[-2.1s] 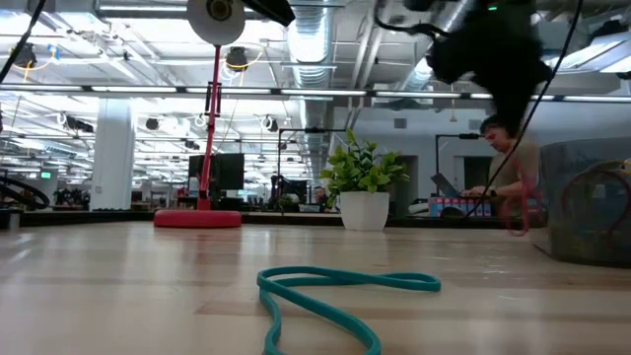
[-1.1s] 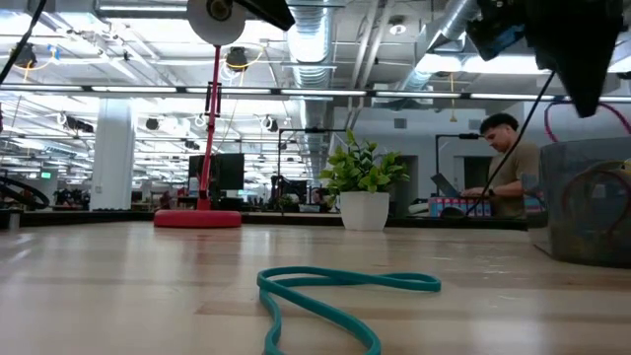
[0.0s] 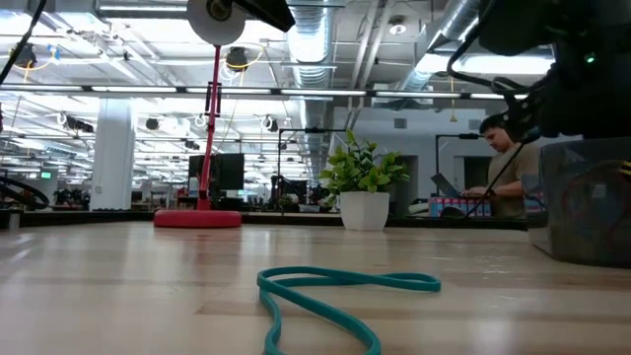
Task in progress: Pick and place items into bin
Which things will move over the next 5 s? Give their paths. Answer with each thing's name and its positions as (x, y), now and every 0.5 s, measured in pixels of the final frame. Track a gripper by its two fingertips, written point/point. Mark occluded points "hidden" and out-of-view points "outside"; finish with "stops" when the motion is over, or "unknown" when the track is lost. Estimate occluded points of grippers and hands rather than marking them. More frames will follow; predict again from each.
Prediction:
robot's left gripper: (288, 30)/(291, 27) (288, 30)/(291, 27) (288, 30)/(292, 27) (290, 28)/(293, 24) (290, 20)/(293, 12) (324, 69)/(328, 57) (337, 99)/(342, 85) (334, 124)/(347, 106) (309, 218)/(320, 215) (289, 244)/(295, 246) (301, 244)/(305, 246)
robot's right gripper: outside outside (628, 163)/outside (574, 118)/(577, 123) (450, 78)/(452, 90) (388, 68)/(393, 81) (367, 87)/(374, 94) (364, 86)/(371, 92) stops

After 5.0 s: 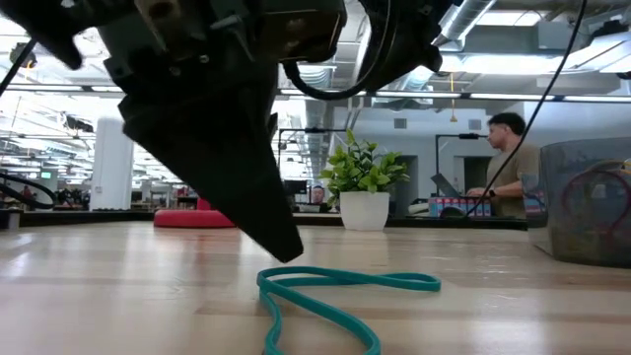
teal rubber band: (335, 306) (296, 247) (257, 189) (265, 75) (280, 10) (259, 7) (255, 10) (259, 16) (273, 19) (328, 80) (454, 128)
robot's left gripper: (301, 244)/(305, 246) (308, 275)/(311, 281) (306, 180)/(306, 180) (261, 31)/(261, 31) outside outside outside outside outside outside (288, 7)/(290, 4)
robot's right gripper: (361, 85)/(367, 91) (360, 87)/(366, 93) (356, 81)/(361, 88) (338, 39)/(340, 53) outside outside outside/(292, 3) outside outside (312, 40)/(312, 41) (472, 122)/(472, 122)

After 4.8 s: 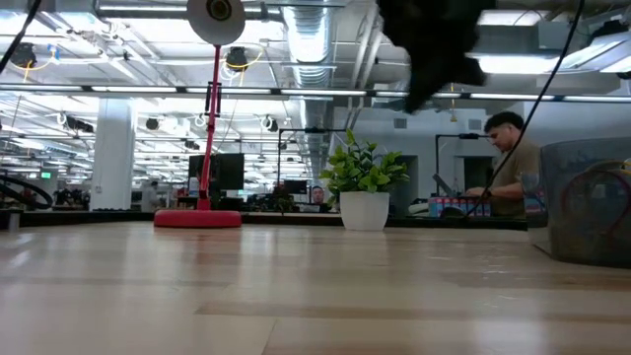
teal rubber band: (390, 133) (548, 120) (612, 137) (612, 186) (601, 211) (599, 215) (599, 215) hidden hidden hidden (599, 215)
robot's left gripper: outside (287, 16)/(289, 14) (287, 19)/(289, 17) (287, 19)/(289, 16) (288, 19)/(289, 15) (288, 19)/(289, 15) (289, 22)/(290, 20) (301, 57)/(301, 55) (303, 56)/(303, 55) (300, 61)/(300, 60) (297, 63)/(296, 62)
robot's right gripper: (398, 109)/(398, 109) (542, 87)/(542, 87) outside outside (565, 75)/(562, 90) (584, 22)/(560, 50) outside/(621, 48) outside/(587, 26) outside outside outside

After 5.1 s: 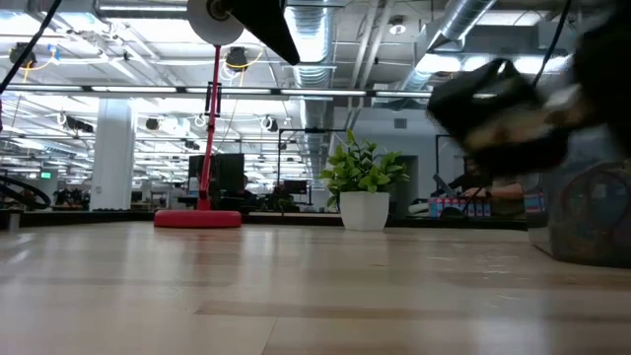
robot's left gripper: (296, 63)/(296, 62) (308, 40)/(309, 38) (310, 35)/(311, 33) (310, 35)/(311, 34) (310, 38)/(310, 38) (288, 14)/(288, 17) outside outside outside outside outside
robot's right gripper: outside outside (622, 31)/(622, 31) outside outside outside outside/(578, 6) outside outside outside outside

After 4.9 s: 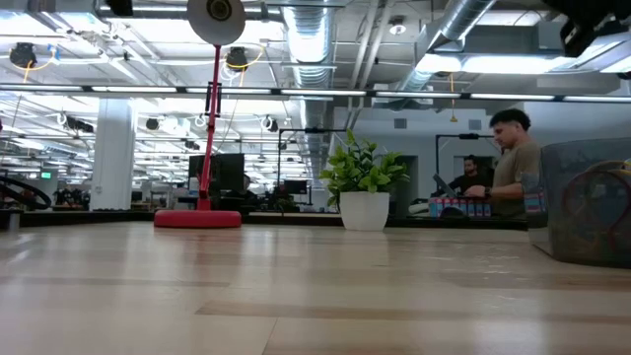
robot's left gripper: outside outside outside outside (149, 26)/(142, 15) (156, 62)/(151, 52) (154, 72)/(149, 62) stops
robot's right gripper: outside outside outside/(523, 2) (522, 9)/(512, 26) (513, 46)/(505, 62) (507, 73)/(501, 86) stops

